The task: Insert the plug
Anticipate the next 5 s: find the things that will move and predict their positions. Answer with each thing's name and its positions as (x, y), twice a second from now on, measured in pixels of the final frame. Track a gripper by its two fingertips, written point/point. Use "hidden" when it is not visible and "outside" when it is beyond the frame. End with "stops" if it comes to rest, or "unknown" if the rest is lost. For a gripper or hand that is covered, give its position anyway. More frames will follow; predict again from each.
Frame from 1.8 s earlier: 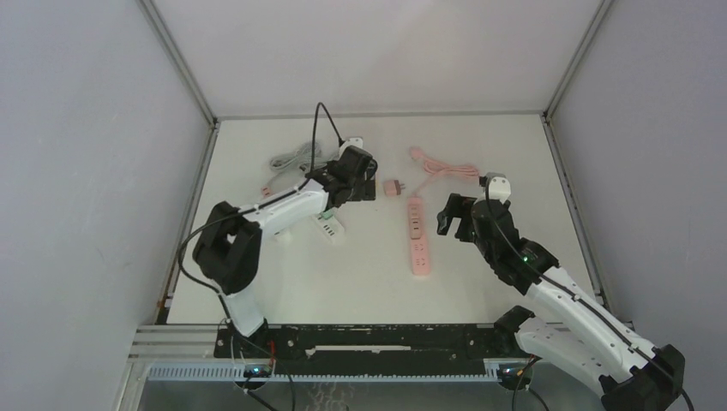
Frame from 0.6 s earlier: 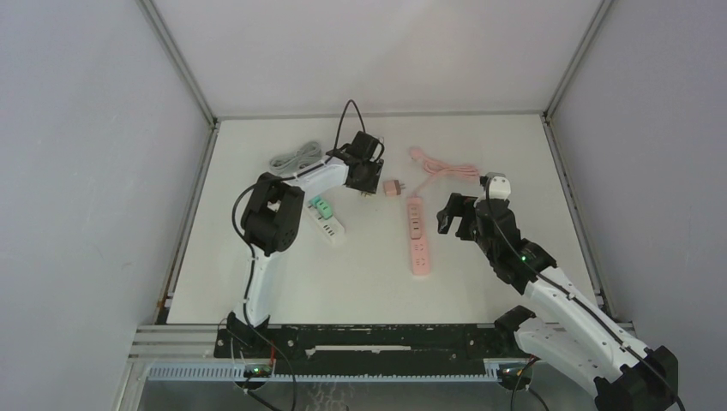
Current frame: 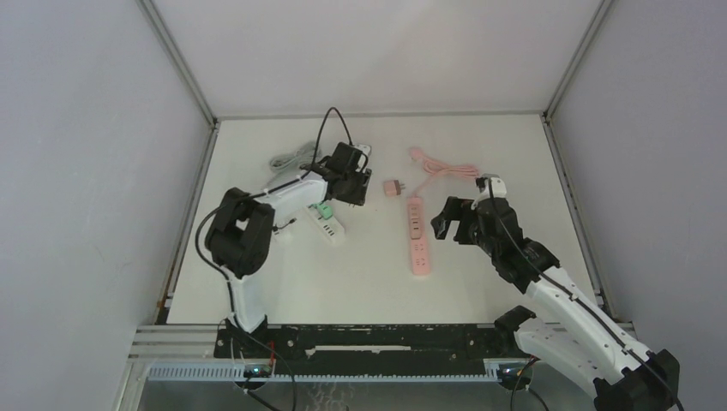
yellow plug adapter: hidden (375, 204) (384, 214) (390, 218) (393, 222) (396, 228) (398, 230) (404, 236) (413, 235) hidden (418, 244)
robot's left gripper: (351, 197)/(363, 200) (364, 204)/(376, 211) (376, 213)/(386, 225) (388, 214)/(396, 228) (394, 216)/(401, 231) (397, 219)/(403, 234) (397, 220)/(403, 235) (390, 226)/(401, 246) (391, 238)/(407, 250) (399, 261)/(410, 262) (407, 263)/(415, 261)
robot's right gripper: (435, 220)/(465, 222) (428, 225)/(456, 227) (418, 225)/(446, 227) (396, 222)/(421, 222) (390, 226)/(404, 224) (389, 224)/(400, 222) (392, 226)/(399, 225) (399, 230)/(406, 228) (411, 231)/(419, 228) (418, 238)/(427, 236) (416, 240)/(425, 238)

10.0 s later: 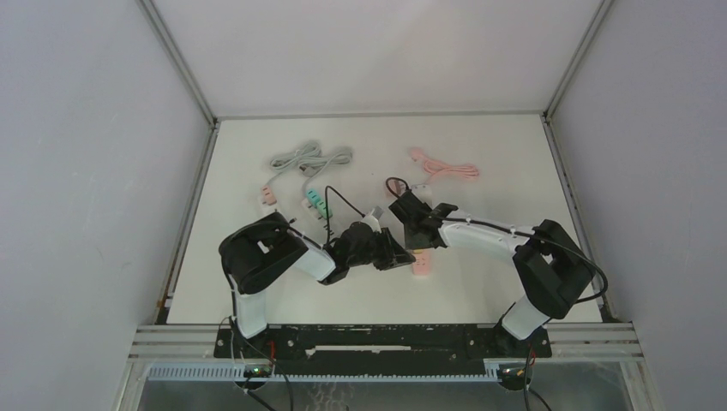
pink plug adapter: (393, 187) (393, 187) (393, 187) hidden hidden hidden hidden (394, 187) (374, 213) (370, 216) (367, 219)
robot's left gripper: (413, 260)/(415, 259) (412, 261)/(415, 259) (395, 259)/(406, 257) (360, 215)/(384, 219) (366, 183)/(389, 197) (383, 172)/(401, 187) (384, 180)/(398, 196) (386, 186)/(393, 194) (362, 214)/(372, 220) (360, 216)/(376, 226) (367, 211)/(378, 217)
robot's right gripper: (412, 246)/(421, 245) (408, 247)/(426, 246) (408, 230)/(437, 230) (440, 226)/(473, 229) (448, 222)/(481, 225) (450, 223)/(483, 225) (450, 224)/(482, 225) (448, 225)/(480, 225) (444, 227)/(475, 227) (441, 229)/(471, 228) (439, 230)/(469, 229)

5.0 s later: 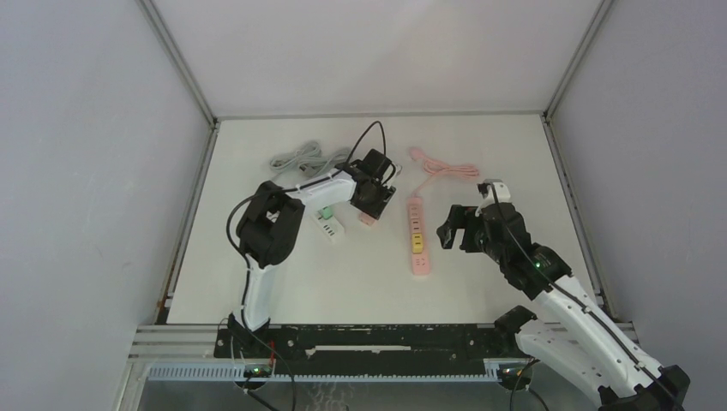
pink plug adapter: (367, 219) (374, 225) (377, 228) (375, 225) (375, 221) (377, 218) (381, 219) (394, 224) hidden hidden hidden
robot's left gripper: (367, 211)/(378, 217) (366, 220)/(378, 223) (376, 226)/(385, 222) (372, 221)/(376, 212) (379, 220)/(379, 209) (378, 218)/(378, 206) (382, 220)/(382, 208) (374, 229)/(381, 216) (377, 238)/(389, 232) (392, 240)/(405, 235) (406, 226)/(418, 221)
robot's right gripper: (439, 230)/(469, 229) (411, 238)/(440, 232) (391, 236)/(420, 228) (378, 230)/(406, 221) (366, 225)/(388, 215) (368, 222)/(382, 215) (375, 223)/(384, 219) (391, 232)/(400, 228) (418, 238)/(428, 236) (426, 255)/(436, 254) (424, 257)/(434, 257)

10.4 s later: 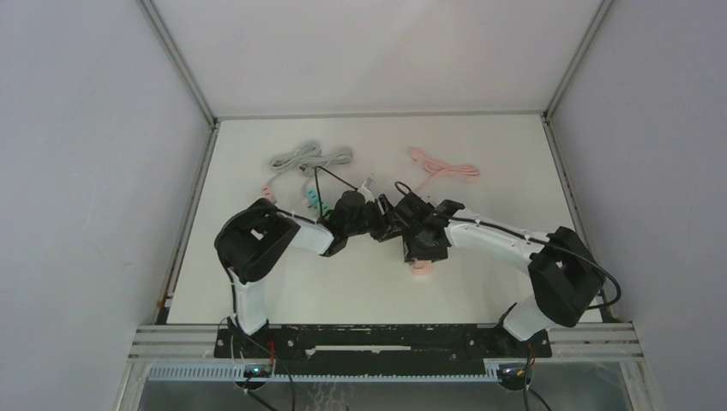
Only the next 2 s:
robot's left gripper: (405, 231)/(414, 224) (392, 225)/(406, 217) (327, 198)/(349, 191) (225, 220)/(253, 209) (205, 239)/(234, 222)
robot's right gripper: (411, 261)/(431, 259) (417, 237)/(447, 237) (463, 223)/(496, 228) (510, 223)/(545, 231) (518, 225)/(554, 236)

